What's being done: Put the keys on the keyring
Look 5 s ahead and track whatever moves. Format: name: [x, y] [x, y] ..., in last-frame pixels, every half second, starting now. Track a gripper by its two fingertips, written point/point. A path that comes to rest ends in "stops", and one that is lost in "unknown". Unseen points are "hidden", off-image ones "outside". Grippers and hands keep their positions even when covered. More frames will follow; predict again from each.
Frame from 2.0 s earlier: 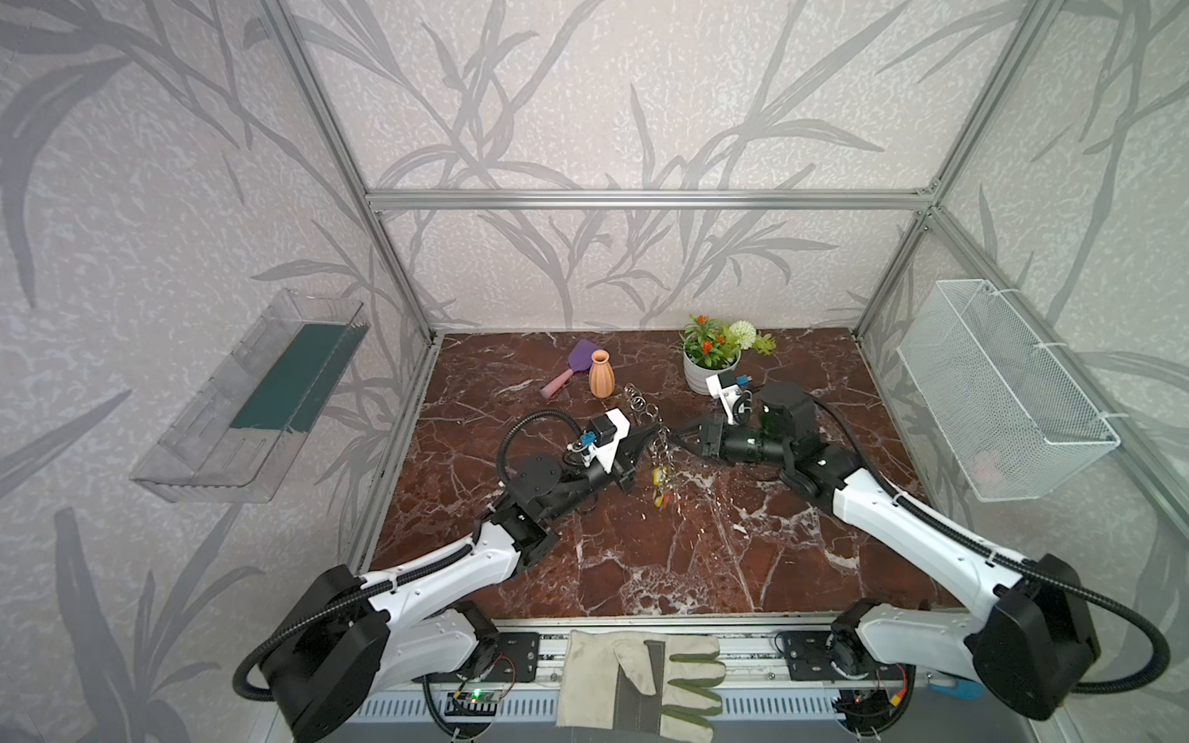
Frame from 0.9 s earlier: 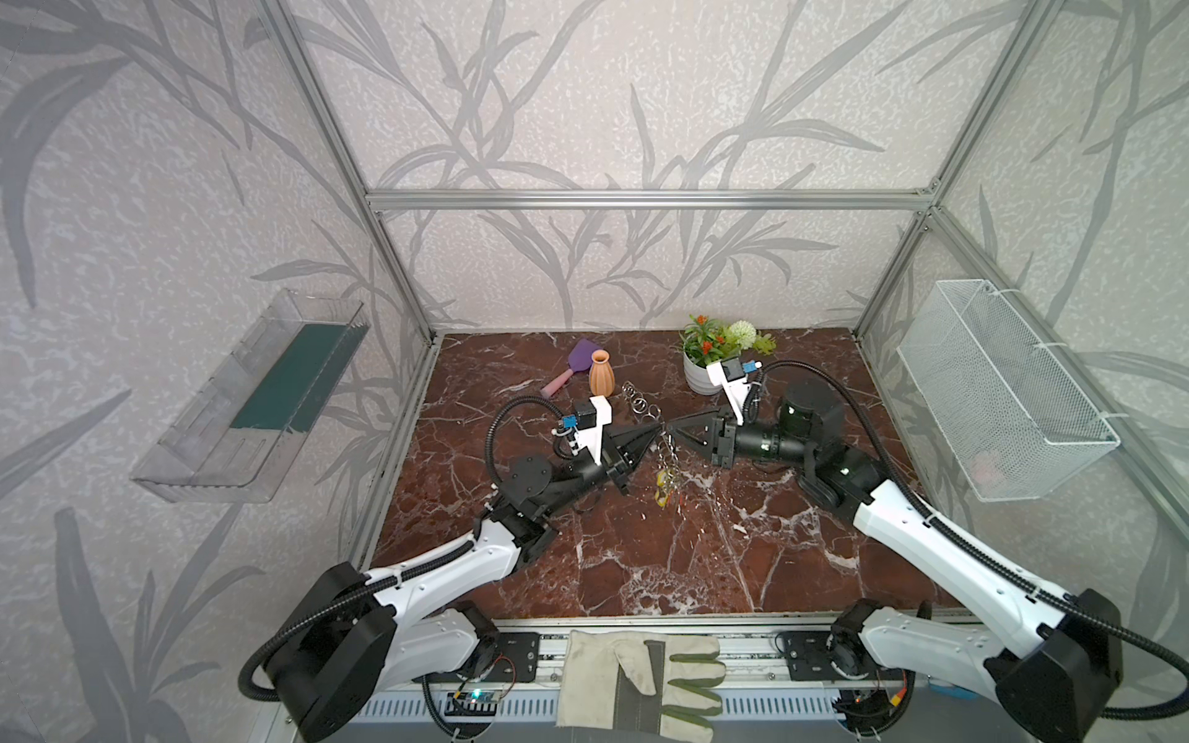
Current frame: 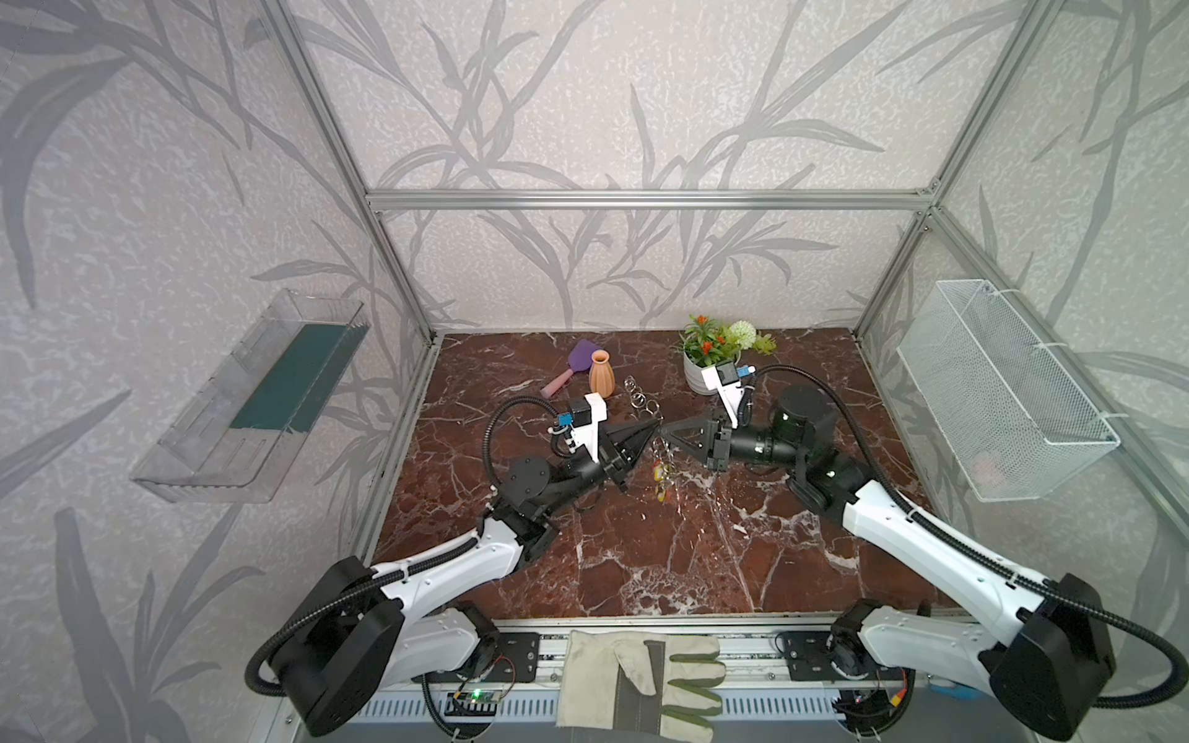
large metal keyring with colored keys: [645, 435] [643, 435] [645, 445] [646, 448] [645, 447] [646, 447] [638, 464] [617, 510] [585, 516] stops
left gripper: [658, 420]/[660, 424] [656, 420]/[658, 424] [656, 429]/[658, 433] [656, 433]/[658, 437] [656, 432]/[658, 435] [656, 431]/[658, 435] [652, 437]/[653, 441] [642, 442]/[640, 448] [629, 451]/[625, 462] [578, 496]/[576, 515] [559, 520]/[555, 535]
right gripper: [661, 429]/[661, 433] [660, 429]/[660, 435] [668, 424]/[668, 429] [665, 428]/[665, 434] [659, 436]/[659, 442] [658, 437]/[658, 443] [658, 438]/[658, 443] [656, 440]/[656, 444] [658, 442]/[658, 446] [654, 449]/[654, 453] [652, 455]/[652, 459]

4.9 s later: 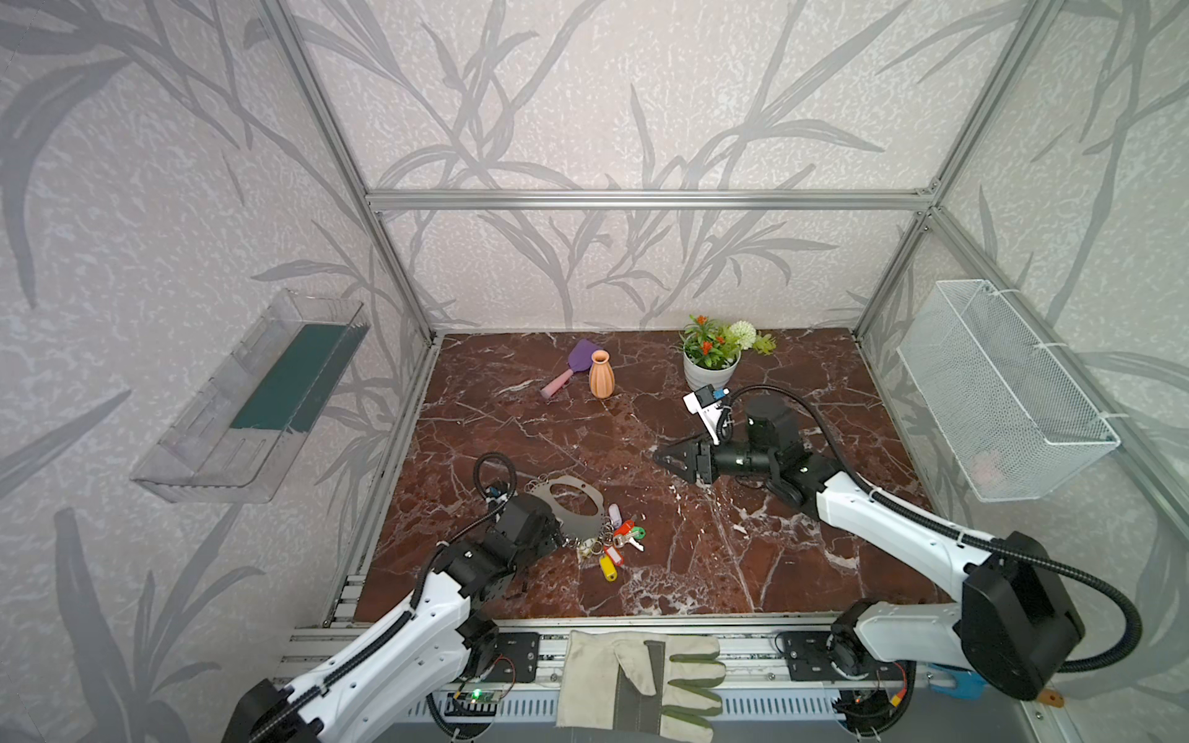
left gripper: [556, 524]/[552, 539] [573, 502]/[568, 518] [602, 480]/[598, 496] [586, 482]/[583, 501] [548, 531]/[544, 546] [560, 531]/[557, 546] [572, 530]/[568, 545] [580, 527]/[575, 541] stops
right gripper: [652, 455]/[652, 459] [652, 456]/[652, 460] [654, 458]/[654, 462] [639, 463]/[639, 466] [591, 485]/[593, 489] stops

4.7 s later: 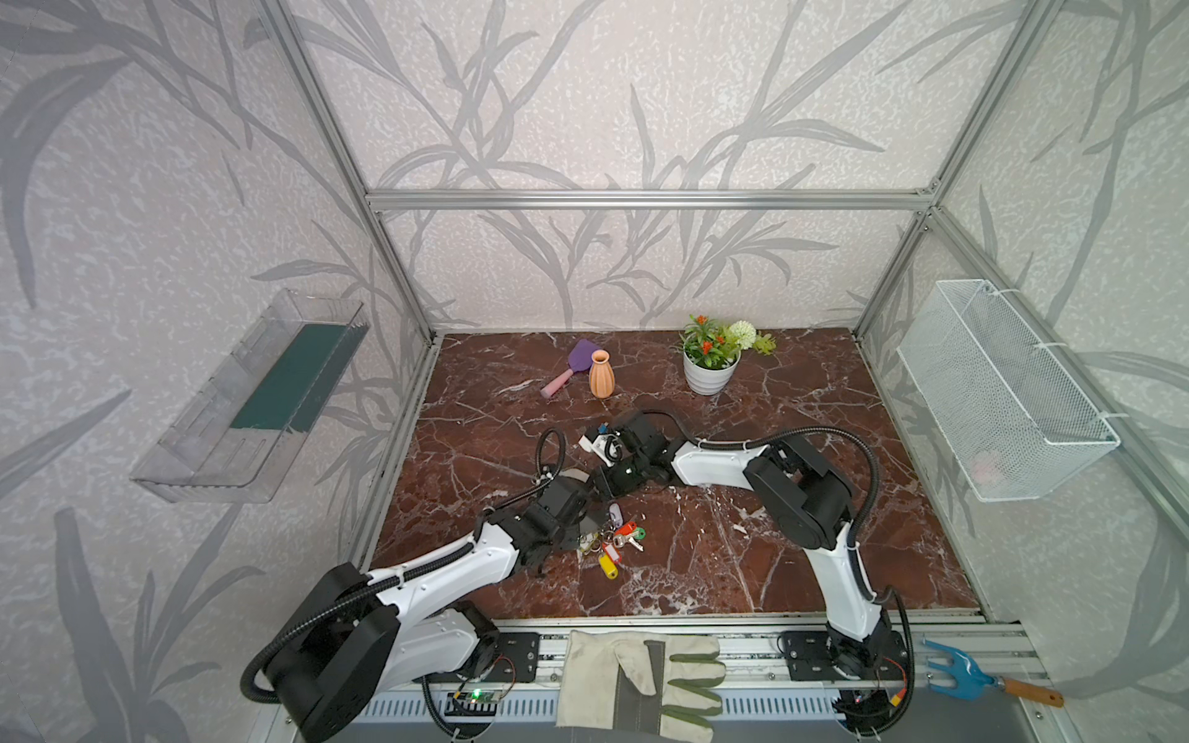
large metal keyring with colored keys: [583, 516] [583, 516] [583, 516] [591, 507] [604, 492] [634, 470] [658, 450] [648, 439] [646, 442] stops
left gripper: [582, 526]/[576, 539] [582, 527]/[577, 537] [582, 528]/[578, 535] [590, 507]/[588, 515] [606, 484]/[604, 491] [636, 459]/[634, 465] [660, 438]/[659, 441] [652, 433]/[652, 437] stops
right gripper: [585, 489]/[589, 492] [585, 489]/[589, 492] [585, 489]/[589, 492] [606, 461]/[608, 464] [628, 439]/[628, 443] [648, 444]/[648, 447] [665, 447]/[665, 451] [665, 446]/[665, 450] [664, 444]/[664, 450] stops

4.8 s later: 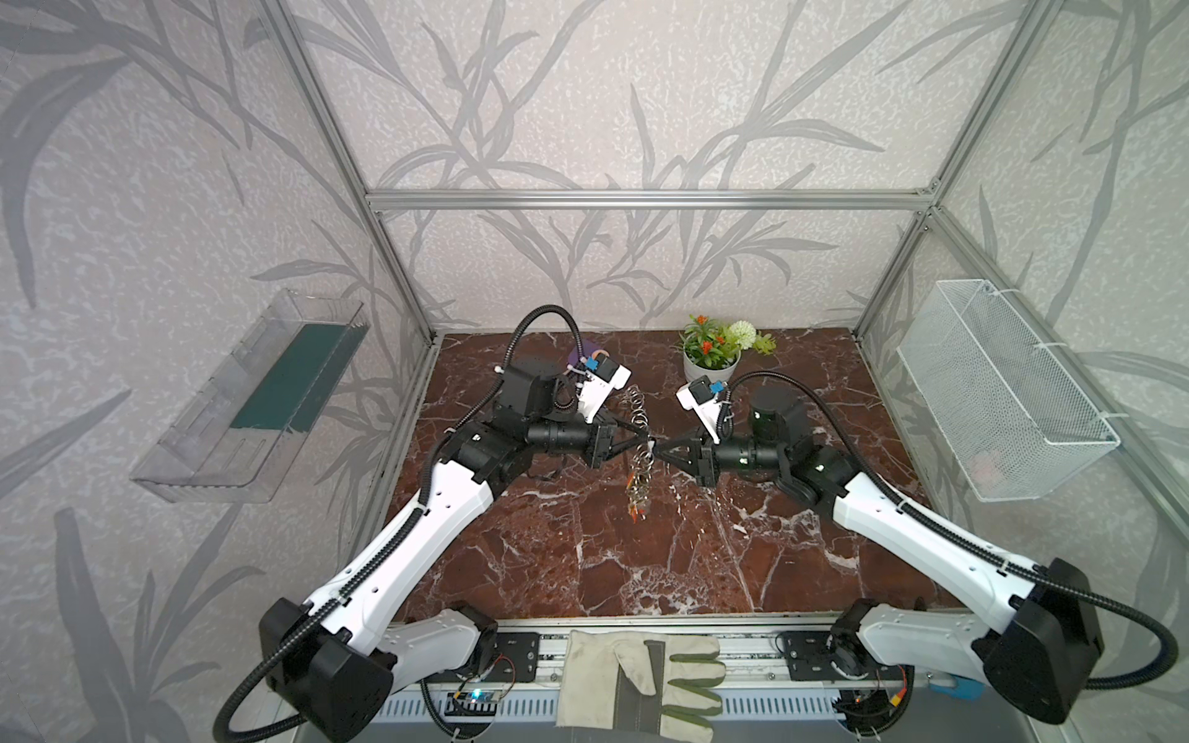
key with black tag: [652, 448] [656, 448] [660, 448] [662, 450] [662, 454] [660, 462] [659, 468] [660, 468] [661, 470] hidden hidden

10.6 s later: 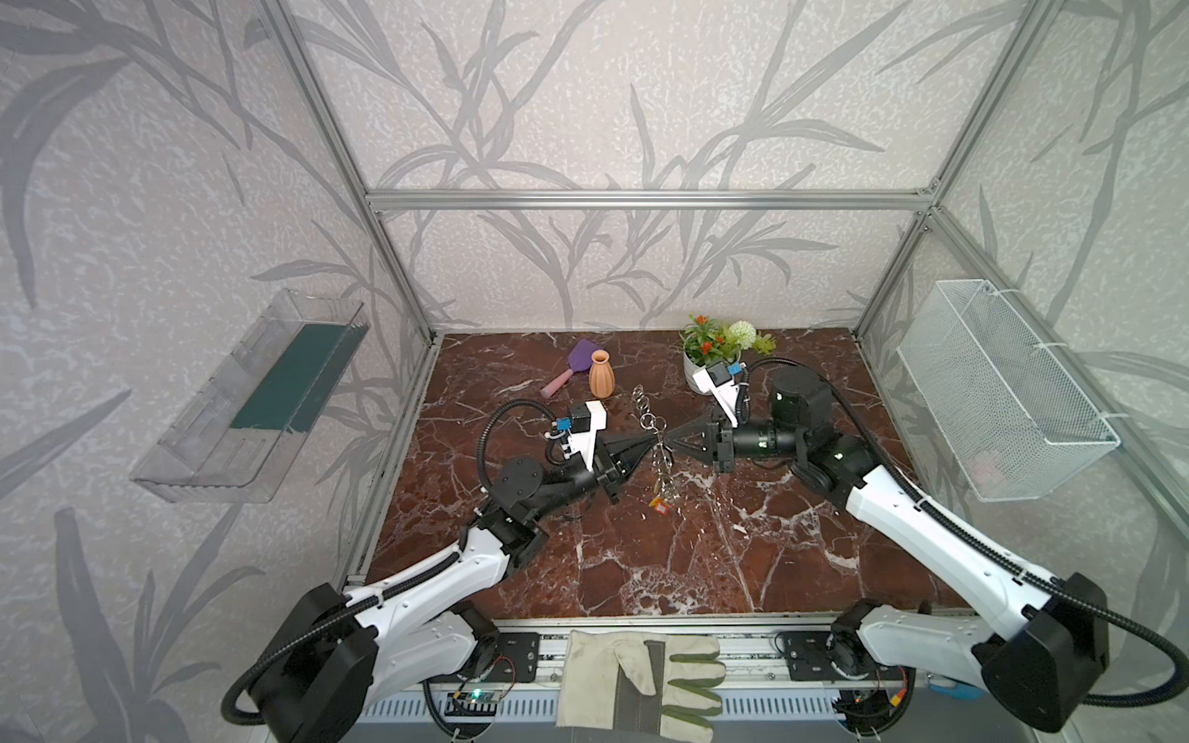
large metal keyring with colored keys: [652, 444] [650, 472] [600, 515] stops
key with black tag: [667, 459] [663, 477] [596, 518] [596, 518] hidden hidden hidden hidden hidden hidden hidden
left gripper: [658, 435]/[658, 438] [654, 451]/[654, 455] [648, 451]/[646, 457] [610, 455]/[604, 473] [620, 510]/[607, 515] [619, 519]/[604, 523] [619, 531]/[602, 535] [618, 532]/[602, 536] [616, 533]/[601, 537] [611, 533]/[599, 537] [608, 526]/[599, 530]
right gripper: [661, 435]/[661, 440] [663, 442]/[663, 448] [669, 435]/[669, 440] [665, 446]/[667, 454] [667, 455]/[669, 465] stops

